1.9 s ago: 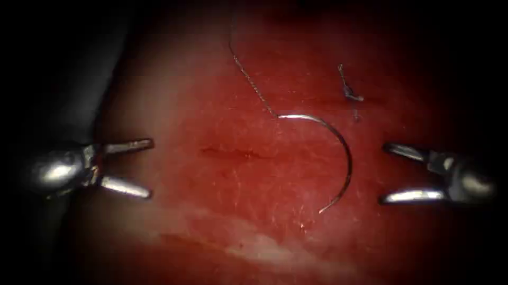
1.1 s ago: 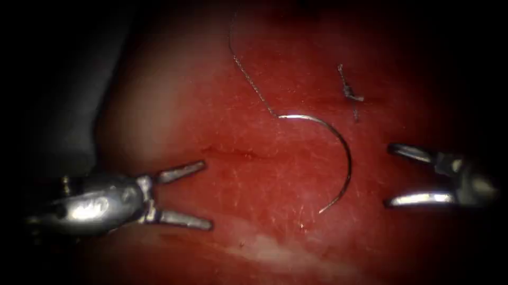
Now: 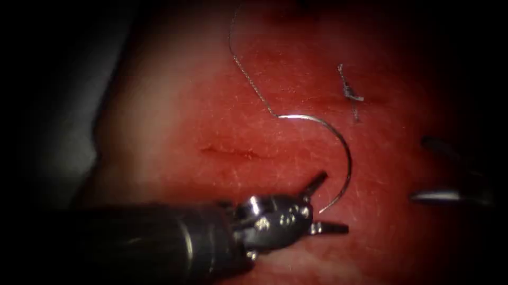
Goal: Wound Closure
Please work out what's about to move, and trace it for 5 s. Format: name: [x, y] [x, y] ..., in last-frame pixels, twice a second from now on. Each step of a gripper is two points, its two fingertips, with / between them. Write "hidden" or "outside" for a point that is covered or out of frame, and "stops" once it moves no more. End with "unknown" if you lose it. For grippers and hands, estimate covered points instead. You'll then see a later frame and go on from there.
curved suture needle: [330, 154] [330, 154] [321, 148] [312, 142] [303, 136] [305, 137] [307, 139] [319, 140] [308, 119] [289, 104] [233, 86]
gray suture thread: [240, 62] [240, 62] [245, 54] [250, 46] [256, 38] [258, 38] [261, 38] [275, 37] [306, 25] [333, 42] [317, 101]
left gripper: [325, 173]/[348, 230] [332, 177]/[347, 220] [314, 177]/[325, 207] [295, 176]/[303, 194] [277, 175]/[281, 180] [277, 177]/[281, 182] [276, 179]/[281, 184] [260, 148]/[281, 212] [225, 135]/[262, 248] [197, 164]/[199, 173] [228, 169]/[230, 177]
right gripper: [422, 142]/[410, 196] [421, 141]/[407, 196] [389, 114]/[364, 167] [357, 87]/[321, 137] [325, 60]/[278, 108] [320, 66]/[278, 114] [315, 71]/[278, 120] [314, 73]/[292, 102] [289, 47]/[282, 63] [254, 37]/[251, 60] [193, 48]/[195, 67]

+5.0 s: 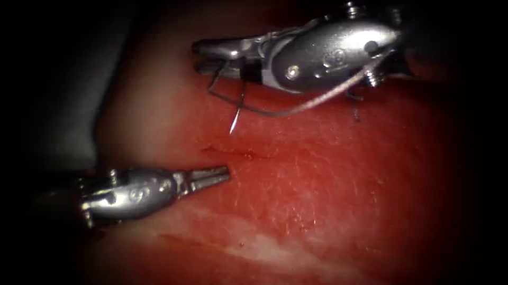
curved suture needle: [233, 86] [227, 107] [224, 123] [230, 131] [221, 139] [225, 162] [230, 126] [234, 109] [235, 107] [212, 125] [227, 117]
gray suture thread: [317, 101] [323, 135] [329, 162] [331, 168] [319, 170] [310, 178] [329, 153] [335, 125] [330, 113] [284, 101] [297, 84]
right gripper: [193, 48]/[195, 67] [186, 76]/[190, 93] [182, 97]/[187, 114] [190, 108]/[196, 123] [183, 119]/[189, 133] [188, 143]/[193, 157] [194, 102]/[198, 118] [199, 81]/[201, 97] [201, 77]/[202, 92] [177, 98]/[179, 113] [192, 84]/[190, 101]

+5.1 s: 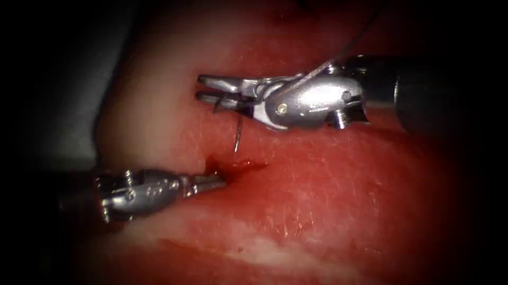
curved suture needle: [233, 113] [233, 121] [228, 142] [224, 160] [228, 156] [230, 154] [230, 154] [230, 154] [213, 192] [191, 209] [220, 139]
gray suture thread: [306, 78] [301, 56] [299, 43] [302, 39] [313, 44] [314, 44] [315, 43] [318, 41] [328, 82] [299, 82] [262, 96]
left gripper: [224, 178]/[226, 184] [213, 180]/[214, 186] [203, 181]/[204, 188] [195, 179]/[197, 192] [198, 177]/[201, 208] [216, 183]/[216, 229] [219, 176]/[222, 216] [221, 189]/[222, 202] [208, 215]/[205, 230] [182, 233]/[178, 250] [214, 184]/[213, 205]
right gripper: [198, 78]/[196, 96] [202, 78]/[198, 94] [202, 93]/[197, 107] [207, 106]/[199, 126] [238, 92]/[223, 131] [268, 84]/[254, 123] [263, 92]/[248, 131] [262, 93]/[248, 131] [259, 105]/[247, 143] [272, 139]/[266, 173] [279, 144]/[275, 172]

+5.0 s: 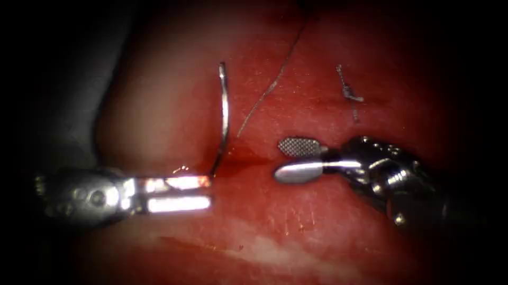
curved suture needle: [218, 136] [252, 173] [249, 167] [253, 168] [255, 169] [273, 152] [273, 158] [271, 163] [270, 164] [261, 152] [245, 130]
gray suture thread: [262, 97] [264, 93] [262, 93] [262, 93] [263, 93] [268, 88] [263, 87] [261, 88] [272, 88] [293, 88] [290, 91]
left gripper: [211, 181]/[210, 203] [253, 226]/[254, 242] [258, 219]/[260, 234] [262, 221]/[264, 236] [264, 224]/[266, 239] [215, 189]/[230, 274] [201, 169]/[206, 196] [224, 163]/[224, 170] [240, 161]/[239, 165] [240, 156]/[238, 159] [233, 161]/[230, 165]
right gripper: [279, 145]/[275, 173] [283, 128]/[278, 148] [266, 142]/[251, 162] [247, 146]/[233, 162] [236, 148]/[228, 157] [254, 121]/[248, 130] [251, 108]/[247, 120] [247, 107]/[243, 120] [246, 105]/[241, 120] [237, 93]/[234, 108] [221, 73]/[217, 88]

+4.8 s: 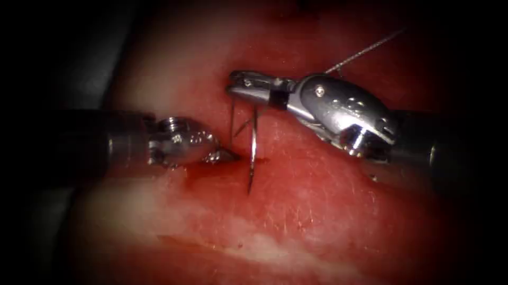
curved suture needle: [253, 135] [233, 123] [230, 129] [228, 135] [225, 142] [225, 146] [228, 139] [231, 134] [233, 133] stops
gray suture thread: [298, 88] [279, 95] [282, 92] [273, 89] [264, 86] [260, 84] [259, 81] [262, 80] [270, 84] [277, 88] [280, 89]
left gripper: [240, 157]/[238, 160] [221, 168]/[218, 172] [218, 173]/[216, 177] [215, 191]/[213, 196] [212, 209]/[210, 214] [216, 225]/[214, 231] [218, 213]/[216, 220] [222, 193]/[220, 201] [229, 180]/[227, 187] [232, 188]/[230, 195] [228, 191]/[227, 198]
right gripper: [230, 76]/[227, 90] [206, 69]/[203, 84] [202, 76]/[199, 91] [198, 87]/[196, 101] [194, 97]/[193, 112] [192, 103]/[191, 117] [198, 95]/[197, 109] [203, 88]/[201, 102] [207, 84]/[205, 99] [211, 82]/[208, 96] [213, 81]/[209, 96]

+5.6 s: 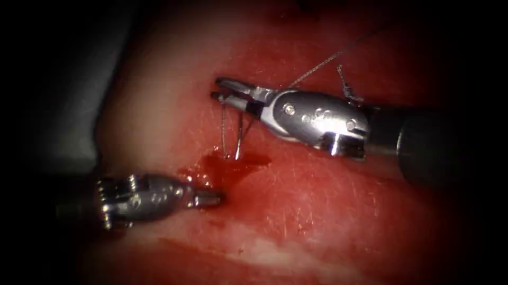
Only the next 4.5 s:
curved suture needle: [237, 136] [236, 137] [235, 137] [236, 136] [234, 139] [231, 146] [229, 153] [227, 161] stops
gray suture thread: [284, 91] [278, 89] [276, 86] [278, 83] [277, 84] [274, 86] [271, 88] [268, 90] stops
left gripper: [224, 194]/[222, 202] [228, 197]/[227, 204] [231, 200]/[229, 206] [230, 200]/[229, 207] [227, 200]/[225, 208] [219, 198]/[218, 207] [208, 193]/[208, 205] [197, 187]/[197, 203] [209, 193]/[207, 229] [217, 175]/[218, 232]
right gripper: [216, 81]/[211, 95] [215, 77]/[210, 91] [217, 73]/[211, 86] [222, 67]/[214, 79] [222, 71]/[215, 83] [222, 87]/[213, 101] [226, 109]/[212, 130] [231, 132]/[211, 159] [276, 138]/[263, 169] [297, 152]/[285, 185]

